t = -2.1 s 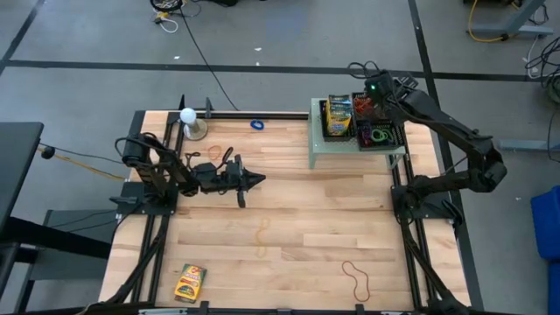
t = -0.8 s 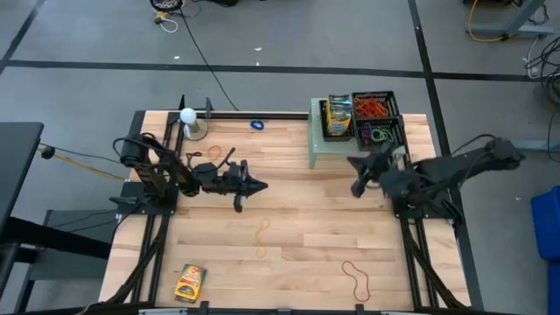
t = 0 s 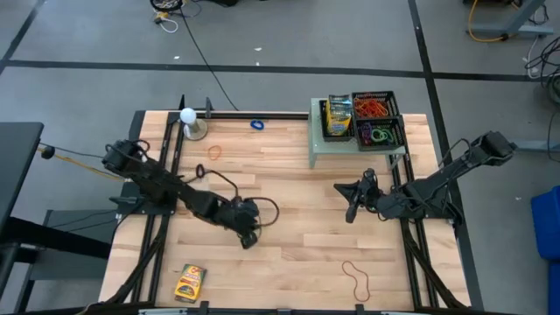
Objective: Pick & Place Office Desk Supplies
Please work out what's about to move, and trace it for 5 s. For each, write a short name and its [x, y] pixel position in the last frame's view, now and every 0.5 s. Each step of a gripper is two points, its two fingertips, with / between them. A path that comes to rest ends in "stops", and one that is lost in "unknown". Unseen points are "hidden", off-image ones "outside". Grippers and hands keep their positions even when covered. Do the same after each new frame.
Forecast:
yellow rubber band: [262, 238] hidden [260, 231] [272, 206] [281, 203] [288, 204] [290, 202] [298, 192] [332, 142] [360, 106] [372, 105]
robot's left gripper: [257, 221]/[259, 226] [259, 228]/[262, 234] [254, 218]/[254, 219] [271, 197]/[271, 198] [285, 195]/[285, 195] [290, 197]/[290, 197] [289, 195]/[289, 197] [268, 182]/[270, 189] [259, 176]/[261, 182] stops
robot's right gripper: [334, 186]/[334, 185] [335, 193]/[335, 192] [335, 193]/[335, 193] [330, 193]/[330, 193] [308, 202]/[311, 197] [287, 194]/[293, 189] [290, 191]/[290, 190] [295, 186]/[296, 186] [320, 153]/[320, 153] [370, 79]/[370, 79] [384, 81]/[384, 81]

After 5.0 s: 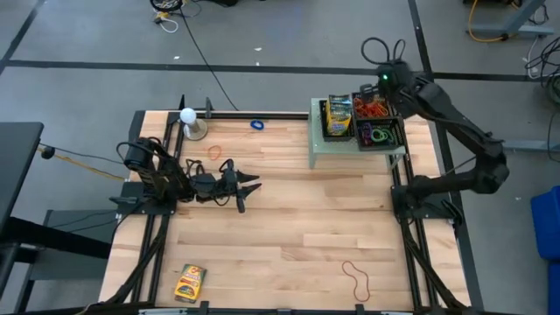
robot's left gripper: [260, 177]/[262, 184] [259, 177]/[261, 184] [258, 173]/[260, 179] [257, 168]/[257, 169] [255, 155]/[255, 155] [266, 144]/[266, 145] [250, 132]/[253, 134] [247, 123]/[252, 126] [251, 123]/[254, 125] stops
robot's right gripper: [384, 80]/[384, 80] [382, 91]/[385, 90] [379, 89]/[395, 85] [362, 136]/[363, 135] [342, 173]/[343, 171] [333, 185]/[333, 184] stops

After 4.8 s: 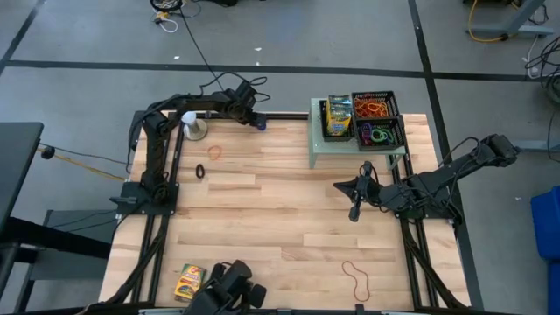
blue hair tie: [261, 125] [265, 133] [269, 140] [276, 157] [284, 176] [289, 180] [304, 175] [332, 154] [355, 138] hidden hidden
robot's left gripper: [252, 122]/[257, 123] [254, 123]/[255, 124] [260, 126]/[260, 126] [271, 160]/[271, 161] [281, 173]/[281, 173] [287, 179]/[287, 179] [287, 182]/[288, 183] [274, 179]/[275, 186] stops
robot's right gripper: [333, 185]/[334, 184] [333, 185]/[333, 184] [333, 185]/[333, 184] [323, 191]/[323, 191] [303, 191]/[305, 188] [294, 184]/[298, 180] [294, 184]/[295, 183] [317, 175]/[318, 174] [370, 134]/[372, 133] [391, 128]/[392, 127] [383, 127]/[392, 122]

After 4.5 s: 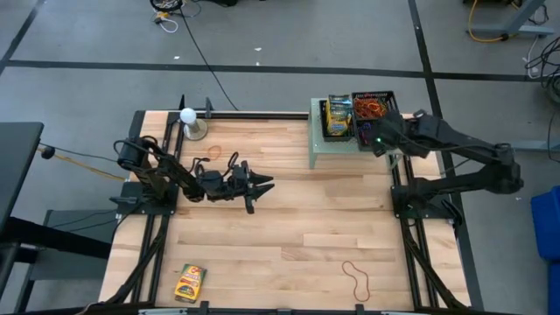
yellow crayon box: [190, 283] [190, 283] [190, 283] [190, 283] [190, 283] [190, 283] [190, 283] [190, 283] [193, 285] [198, 283] [205, 277]
robot's left gripper: [273, 179]/[274, 185] [273, 179]/[274, 185] [274, 181]/[276, 187] [280, 193]/[280, 194] [267, 229]/[267, 229] [218, 254]/[217, 261] [201, 260]/[200, 271] [200, 265]/[198, 274] [199, 272]/[198, 277] [217, 267]/[217, 267] [227, 255]/[227, 257]
robot's right gripper: [391, 128]/[392, 127] [383, 127]/[392, 122] [366, 136]/[371, 132] [335, 182]/[335, 181] [332, 192]/[332, 192] stops

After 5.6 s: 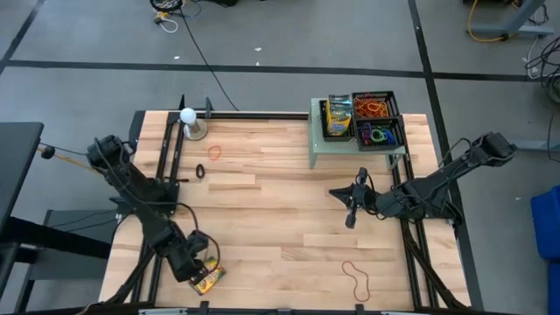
yellow crayon box: [207, 276] [209, 277] [233, 272] [233, 272] [253, 263] [270, 256] stops
robot's left gripper: [192, 263]/[198, 272] [202, 269]/[205, 273] [233, 255]/[233, 255] [217, 277]/[217, 277] [233, 265]/[234, 265] [268, 238]/[268, 238] [252, 246]/[255, 252] [251, 243]/[254, 249] stops

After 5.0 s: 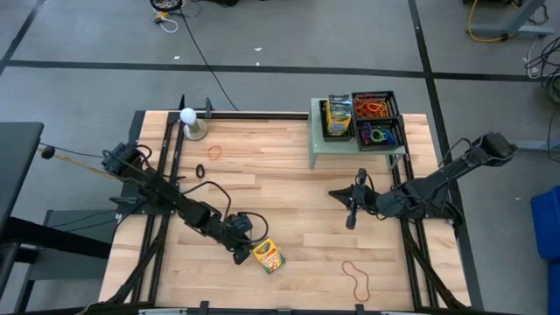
yellow crayon box: [269, 255] [271, 256] [273, 257] [276, 258] [277, 260] [277, 261] [278, 260] [302, 231] [316, 214] [319, 209] [322, 203]
robot's left gripper: [251, 243]/[253, 248] [254, 246]/[255, 250] [257, 248]/[257, 248] [263, 244]/[263, 244] [265, 245]/[265, 245] [266, 245]/[266, 245] [267, 243]/[267, 244] [262, 220]/[262, 226] [272, 198]/[271, 204] [279, 196]/[279, 202] [279, 196]/[279, 202]
robot's right gripper: [329, 194]/[329, 192] [329, 194]/[329, 192] [329, 194]/[329, 192] [324, 206]/[324, 204] [300, 238]/[301, 230] [280, 252]/[281, 243] [277, 253]/[277, 249] [296, 231]/[296, 225] [322, 199]/[322, 194] [325, 201]/[326, 194] [325, 205]/[326, 193]

